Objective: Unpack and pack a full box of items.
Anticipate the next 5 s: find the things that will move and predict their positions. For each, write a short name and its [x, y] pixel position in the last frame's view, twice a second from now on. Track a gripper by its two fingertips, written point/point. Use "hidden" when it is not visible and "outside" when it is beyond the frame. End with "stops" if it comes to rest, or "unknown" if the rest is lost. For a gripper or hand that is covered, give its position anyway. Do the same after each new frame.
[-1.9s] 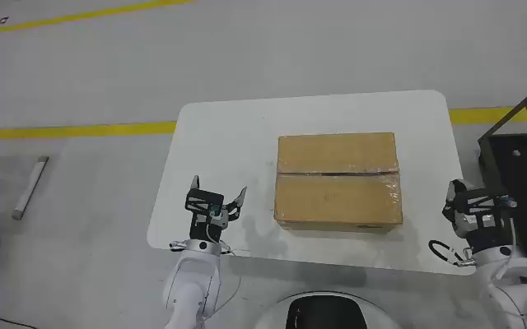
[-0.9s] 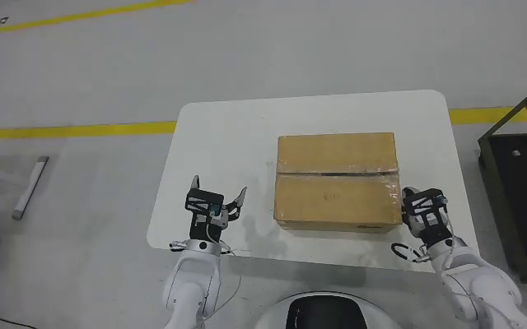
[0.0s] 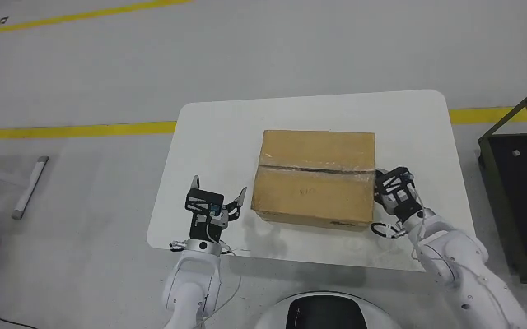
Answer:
clear packing tape strip: [317, 169] [315, 168] [315, 168] [315, 168] [315, 168] [315, 168] [314, 168] [312, 167] [305, 166] [289, 166] [259, 166]
robot's left gripper: [193, 177]/[249, 190] [223, 176]/[277, 197] [272, 167]/[326, 198] [276, 166]/[331, 198] [314, 152]/[361, 191] [320, 149]/[365, 189] [329, 152]/[368, 192] [334, 158]/[359, 188] [344, 165]/[345, 166] [309, 137]/[309, 137] [220, 122]/[220, 122]
robot's right gripper: [371, 173]/[371, 173] [397, 177]/[397, 177] [427, 190]/[428, 190] [440, 194]/[441, 194] [446, 195]/[446, 194] [451, 196]/[451, 196] [447, 196]/[447, 196] [448, 197]/[449, 197] [445, 196]/[445, 195] [441, 186]/[442, 185] [414, 162]/[415, 162]

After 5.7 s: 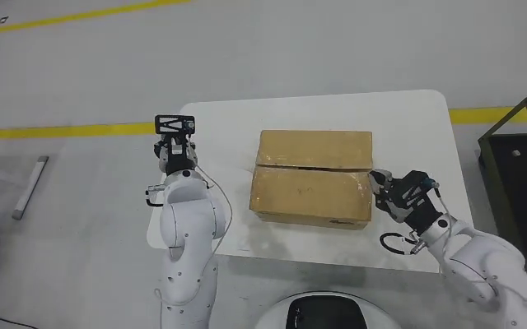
clear packing tape strip: [217, 165] [215, 163] [214, 161] [240, 171] stops
robot's left gripper: [170, 128]/[170, 128] [127, 140]/[182, 138] [101, 144]/[165, 137] [159, 128]/[220, 137] [294, 144]/[334, 179] [289, 134]/[322, 169] [307, 137]/[326, 158] [318, 158]/[319, 159] [322, 113]/[345, 144] [307, 93]/[337, 130] [304, 94]/[342, 127]
robot's right gripper: [366, 174]/[366, 174] [362, 177]/[362, 177] [363, 175]/[364, 175] [386, 164]/[387, 163] [436, 179]/[436, 179] [443, 186]/[444, 186] [439, 187]/[439, 187] [443, 187]/[443, 187] [446, 187]/[446, 187] [448, 190]/[448, 189] [446, 181]/[446, 180]

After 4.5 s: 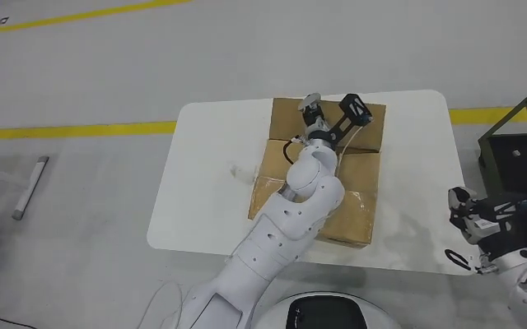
robot's left gripper: [307, 93]/[337, 130] [304, 94]/[342, 127] [243, 115]/[297, 140] [213, 137]/[268, 155] stops
robot's right gripper: [448, 190]/[448, 189] [446, 181]/[446, 180] [411, 190]/[411, 190] [401, 192]/[401, 191] [374, 194]/[382, 184] [366, 200]/[372, 190] [358, 213]/[360, 209] [352, 230]/[354, 218] [354, 234]/[359, 211] [343, 237]/[349, 216] [338, 235]/[339, 230]

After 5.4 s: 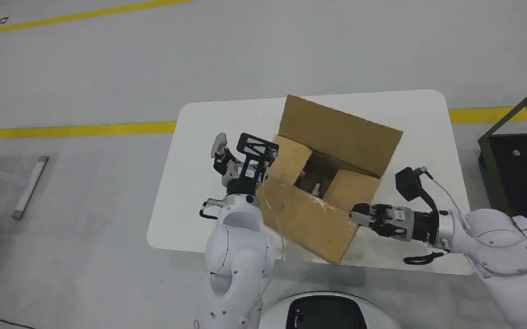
brown cardboard box: [319, 184] [324, 171] [326, 169] [326, 170] [326, 171] [327, 176] [328, 180] [328, 181] [324, 182] [316, 185] [315, 187]
robot's left gripper: [213, 137]/[268, 155] [213, 137]/[268, 155] [228, 139]/[280, 163] [255, 146]/[297, 182] [270, 154]/[305, 196] [278, 166]/[309, 213] [261, 158]/[300, 200] [268, 152]/[310, 191] [278, 155]/[316, 195] [262, 161]/[293, 197] [267, 167]/[281, 180]
robot's right gripper: [348, 215]/[348, 215] [389, 163]/[389, 163] [394, 173]/[394, 172] [392, 184]/[392, 184] [412, 195]/[429, 157] [392, 191]/[392, 190] [371, 225]/[371, 225] [420, 179]/[420, 178] [376, 209]/[376, 209] [388, 197]/[388, 196] [389, 180]/[390, 179]

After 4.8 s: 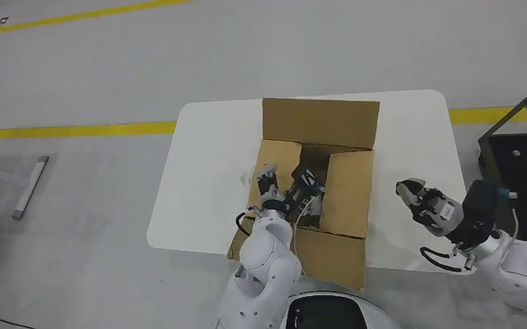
robot's left gripper: [263, 162]/[287, 190] [277, 173]/[278, 173] [239, 148]/[274, 168] [187, 132]/[230, 154] [189, 144]/[229, 164] [219, 129]/[275, 149] [309, 170]/[359, 205] [310, 172]/[357, 208] [313, 194]/[361, 207] [308, 193]/[354, 200] [322, 202]/[366, 205]
robot's right gripper: [394, 184]/[395, 184] [382, 180]/[382, 179] [362, 190]/[362, 190] [363, 189]/[363, 189] [366, 193]/[367, 193] [403, 178]/[404, 178] [411, 189]/[412, 188] [390, 203]/[390, 203] [374, 194]/[375, 194] [367, 177]/[367, 177] [376, 190]/[376, 190]

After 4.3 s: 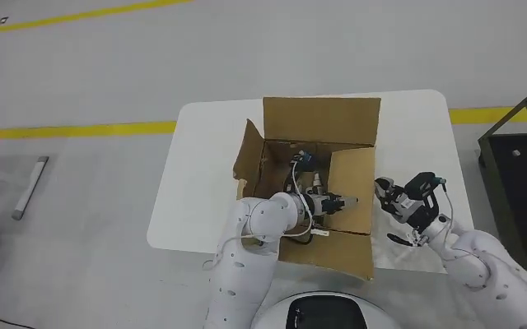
brown cardboard box: [315, 185] [318, 184] [320, 183] [322, 182] [323, 181] [325, 181] [325, 181] [324, 181] [321, 182] [318, 183] [315, 183]
robot's left gripper: [314, 195]/[359, 201] [315, 197]/[361, 204] [331, 200]/[373, 203] [364, 190]/[414, 206] [381, 184]/[438, 213] [381, 186]/[437, 214] [384, 191]/[441, 222] [372, 178]/[430, 206] [286, 154]/[338, 162] [245, 147]/[295, 149] [221, 148]/[270, 147]
robot's right gripper: [370, 183]/[371, 182] [376, 181]/[377, 181] [379, 188]/[379, 188] [441, 175]/[464, 166] [488, 169]/[501, 166] [462, 160]/[473, 155] [422, 158]/[428, 156] [419, 160]/[420, 160] [417, 164]/[418, 164] [416, 169]/[416, 169] [412, 173]/[412, 173]

